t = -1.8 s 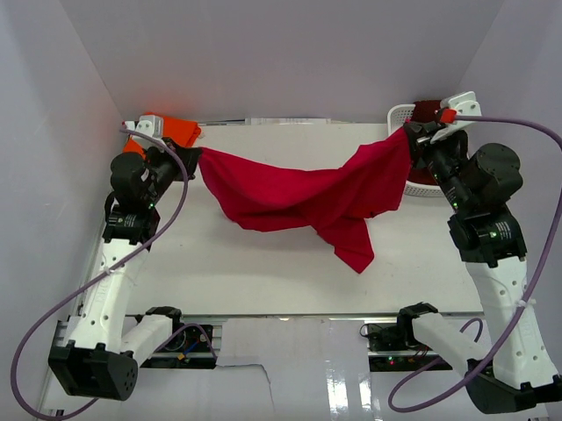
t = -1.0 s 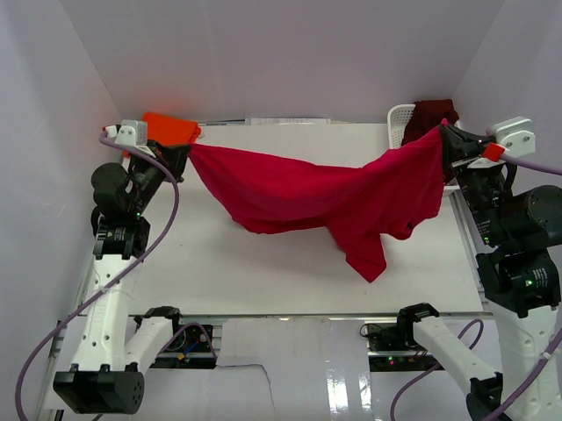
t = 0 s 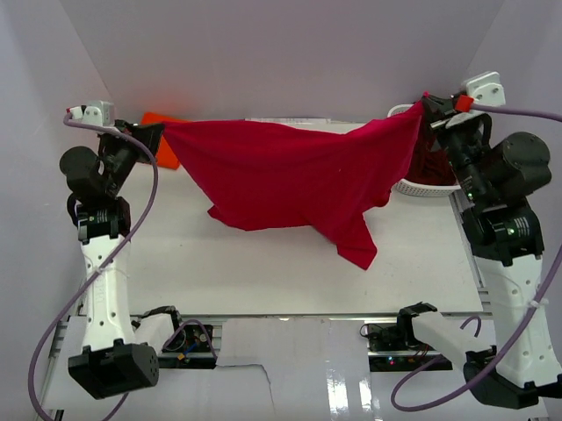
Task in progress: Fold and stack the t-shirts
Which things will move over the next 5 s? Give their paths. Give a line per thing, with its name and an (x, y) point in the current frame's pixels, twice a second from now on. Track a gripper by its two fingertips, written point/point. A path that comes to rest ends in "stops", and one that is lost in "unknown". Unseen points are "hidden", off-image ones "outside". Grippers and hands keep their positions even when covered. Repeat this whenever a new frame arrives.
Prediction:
red t-shirt: (299, 171) (307, 213) (315, 255) (310, 260) (312, 230) (311, 222) (314, 240) (297, 251) (280, 247) (281, 244) (280, 239)
robot's left gripper: (161, 123)/(161, 123) (149, 126)/(149, 126) (115, 169)/(115, 169) (122, 164)/(122, 164) (126, 165)/(126, 165) (121, 160)/(121, 160) (112, 164)/(112, 164) (145, 166)/(145, 166) (165, 179)/(165, 179) (190, 170)/(190, 170) (196, 158)/(196, 158)
robot's right gripper: (426, 95)/(426, 95) (512, 131)/(512, 131) (551, 191)/(551, 191) (501, 171)/(501, 171) (464, 147)/(464, 147) (476, 142)/(476, 142) (514, 166)/(514, 166) (423, 140)/(423, 140) (377, 160)/(377, 160) (363, 160)/(363, 160) (351, 138)/(351, 138)

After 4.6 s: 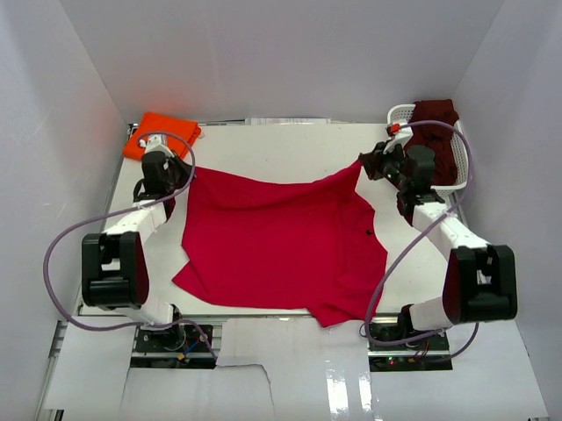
red t-shirt: (281, 243) (279, 237) (278, 232) (277, 228) (277, 228) (277, 229) (277, 228) (277, 228) (277, 229) stops
robot's left gripper: (192, 167)/(192, 167) (196, 158)/(196, 158) (187, 150)/(187, 150) (187, 157)/(187, 157) (189, 153)/(189, 153) (190, 154)/(190, 154) (189, 156)/(189, 156) (186, 160)/(186, 160) (184, 157)/(184, 157) (184, 158)/(184, 158) (184, 162)/(184, 162)
robot's right gripper: (361, 156)/(361, 156) (350, 137)/(350, 137) (344, 137)/(344, 137) (340, 136)/(340, 136) (337, 141)/(337, 141) (336, 143)/(336, 143) (337, 143)/(337, 143) (341, 150)/(341, 150) (345, 153)/(345, 153) (345, 160)/(345, 160) (341, 170)/(341, 170)

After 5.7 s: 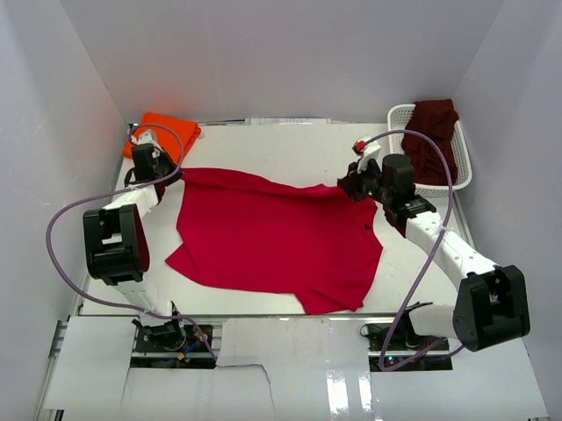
robot's left gripper: (180, 169)/(180, 169) (177, 172)/(177, 172) (179, 180)/(179, 180) (180, 186)/(180, 186) (182, 199)/(182, 199) (179, 204)/(179, 204) (178, 201)/(178, 201) (168, 206)/(181, 195) (162, 192)/(162, 192) (165, 193)/(177, 181) (167, 185)/(179, 174)
robot's right gripper: (338, 182)/(338, 182) (337, 188)/(337, 188) (337, 201)/(337, 201) (337, 221)/(337, 221) (336, 233)/(336, 233) (337, 244)/(337, 244) (341, 249)/(341, 249) (336, 250)/(355, 245) (344, 223)/(366, 222) (352, 206)/(373, 207) (357, 206)/(364, 207)

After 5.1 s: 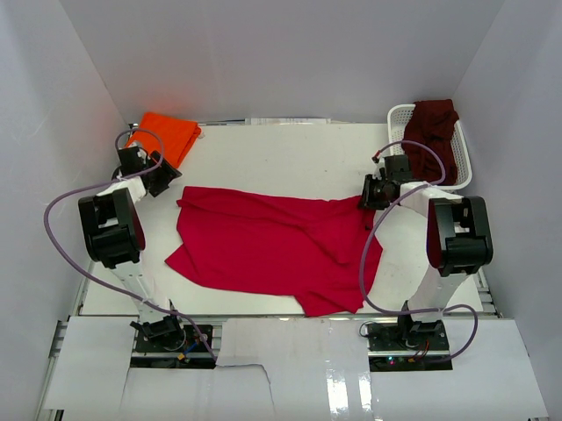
red t-shirt: (279, 247) (282, 240) (283, 237) (284, 235) (284, 233) (285, 221) (285, 209) stops
robot's left gripper: (167, 185)/(180, 174) (169, 176)/(181, 165) (175, 183)/(186, 173) (180, 192)/(186, 186) (184, 192)/(184, 192) (187, 184)/(187, 184) (184, 171)/(184, 171) (182, 171)/(189, 164) (167, 168)/(176, 159) (179, 204)/(189, 194) (187, 217)/(197, 206)
robot's right gripper: (359, 206)/(362, 207) (358, 193)/(358, 193) (356, 183)/(356, 183) (356, 184)/(356, 184) (356, 184)/(356, 184) (356, 178)/(356, 178) (361, 167)/(361, 167) (355, 162)/(363, 165) (360, 147)/(372, 150) (319, 169)/(330, 168) (317, 181)/(327, 180)

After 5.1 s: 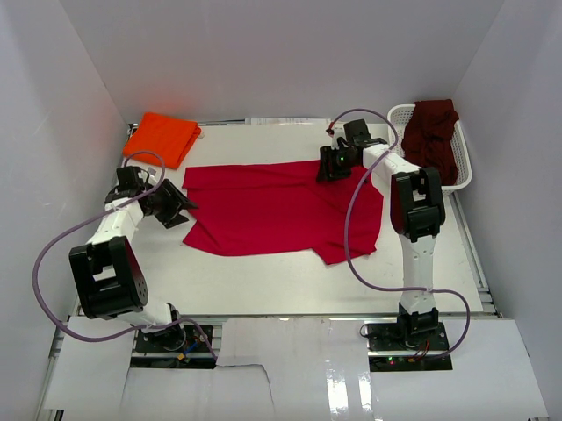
robot's left gripper: (188, 218)/(197, 206) (189, 220)/(199, 209) (190, 221)/(199, 209) (191, 226)/(201, 214) (193, 227)/(202, 215) (194, 230)/(203, 218) (195, 232)/(204, 220) (195, 234)/(204, 222) (190, 235)/(198, 222) (181, 243)/(191, 225) (178, 245)/(187, 228)
robot's right gripper: (317, 181)/(327, 180) (317, 181)/(321, 181) (315, 191)/(315, 191) (309, 197)/(309, 197) (298, 200)/(307, 202) (299, 194)/(308, 196) (298, 193)/(307, 195) (297, 202)/(305, 204) (305, 181)/(314, 184) (314, 169)/(326, 170) (320, 170)/(333, 171)

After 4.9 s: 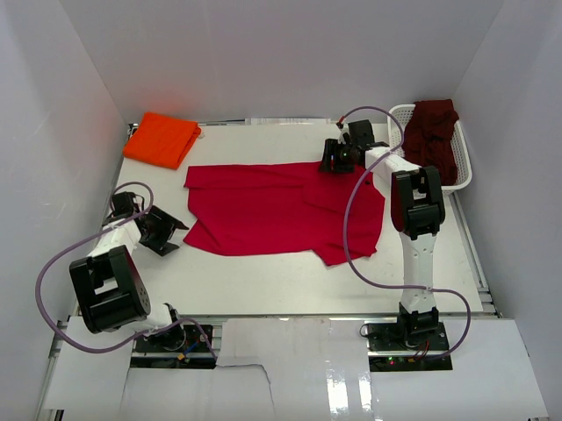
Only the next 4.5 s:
robot's left gripper: (178, 245)/(187, 228) (183, 245)/(188, 236) (187, 239)/(187, 239) (188, 246)/(188, 246) (190, 255)/(190, 255) (182, 253)/(183, 252) (164, 254)/(172, 238) (169, 212)/(178, 201) (178, 206)/(188, 196) (182, 193)/(190, 182)

